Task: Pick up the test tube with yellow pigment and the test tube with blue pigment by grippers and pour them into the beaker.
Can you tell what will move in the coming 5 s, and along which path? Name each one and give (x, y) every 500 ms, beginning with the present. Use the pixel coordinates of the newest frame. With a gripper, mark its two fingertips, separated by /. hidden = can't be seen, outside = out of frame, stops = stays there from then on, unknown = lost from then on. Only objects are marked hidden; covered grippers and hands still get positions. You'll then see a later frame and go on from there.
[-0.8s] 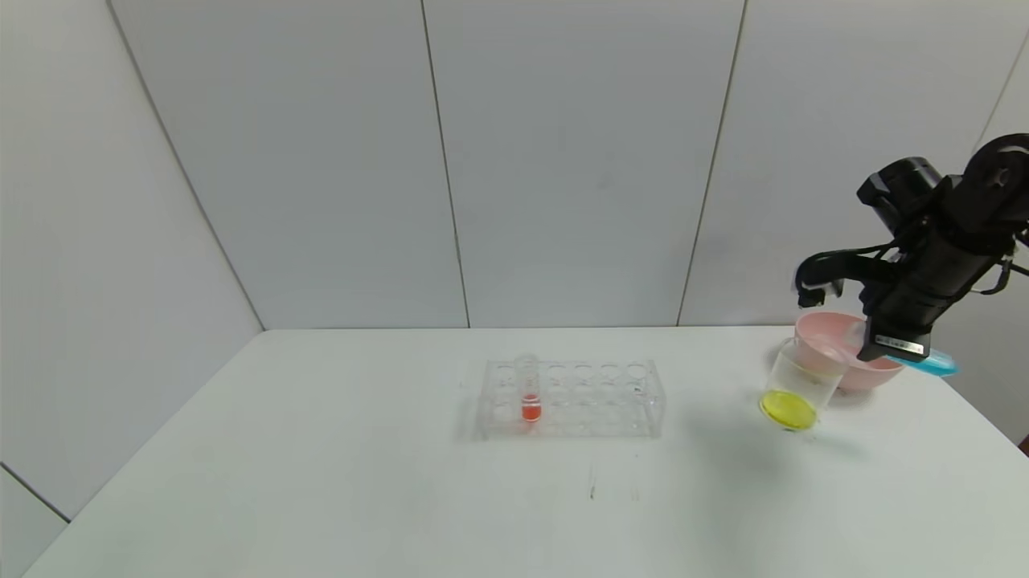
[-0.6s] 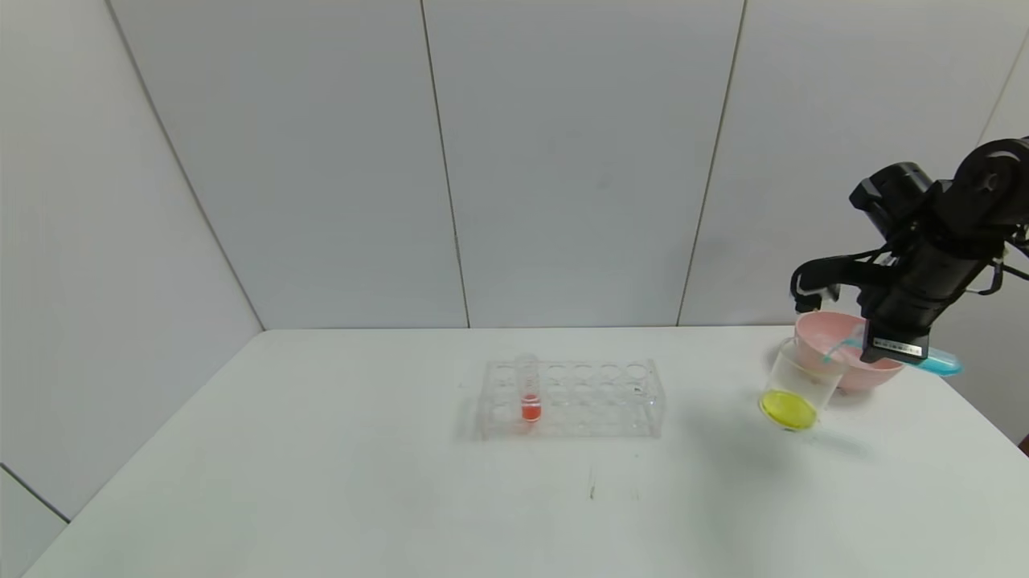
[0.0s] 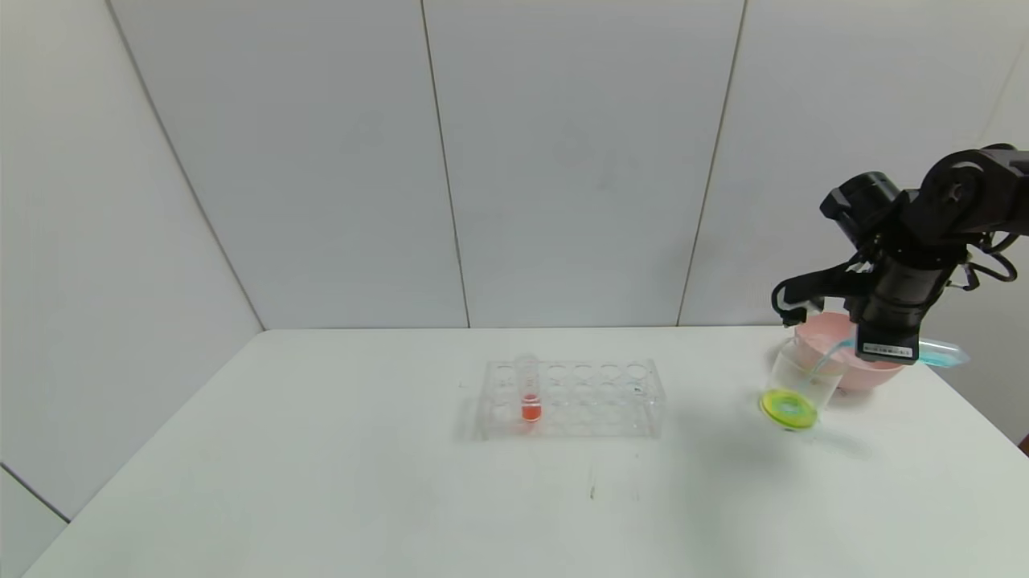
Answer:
test tube with blue pigment: (910, 348) (911, 342) (902, 337) (873, 327) (840, 313) (788, 276) (816, 278) (843, 280) (858, 284) (840, 295) (821, 306)
robot's right gripper: (868, 354)/(869, 335) (871, 348)/(870, 329) (864, 349)/(861, 329) (845, 335)/(845, 316) (796, 301)/(807, 288) (769, 248)/(786, 242) (792, 247)/(811, 245) (833, 265)/(852, 264) (867, 248)/(886, 249) (842, 268)/(859, 269) (822, 271)/(839, 272)

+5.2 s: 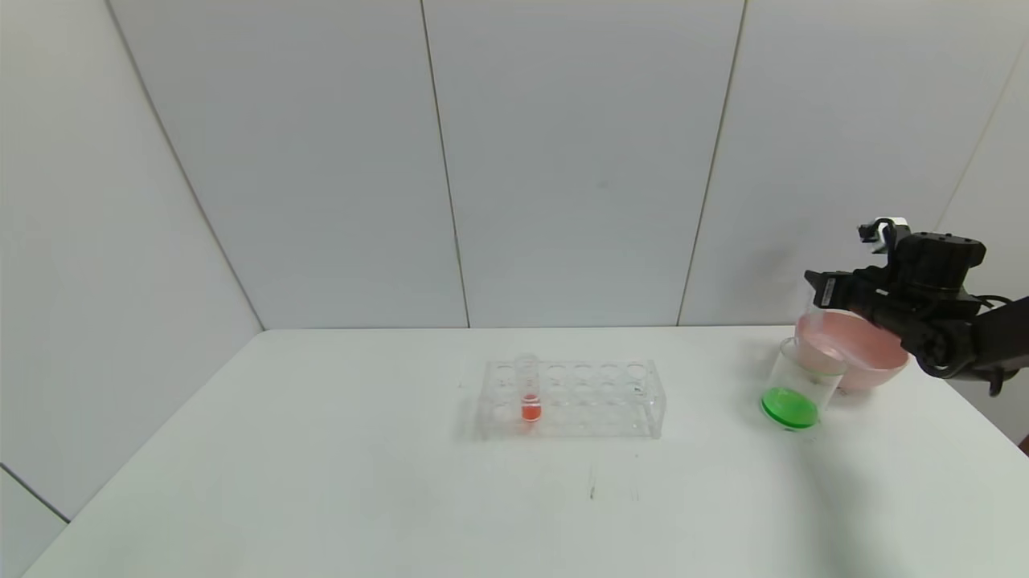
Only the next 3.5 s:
test tube with blue pigment: (814, 310) (838, 347) stops
robot's right gripper: (811, 270)/(841, 271) (803, 260)/(852, 261) (782, 232)/(842, 233) (886, 190)/(968, 191) outside outside outside outside

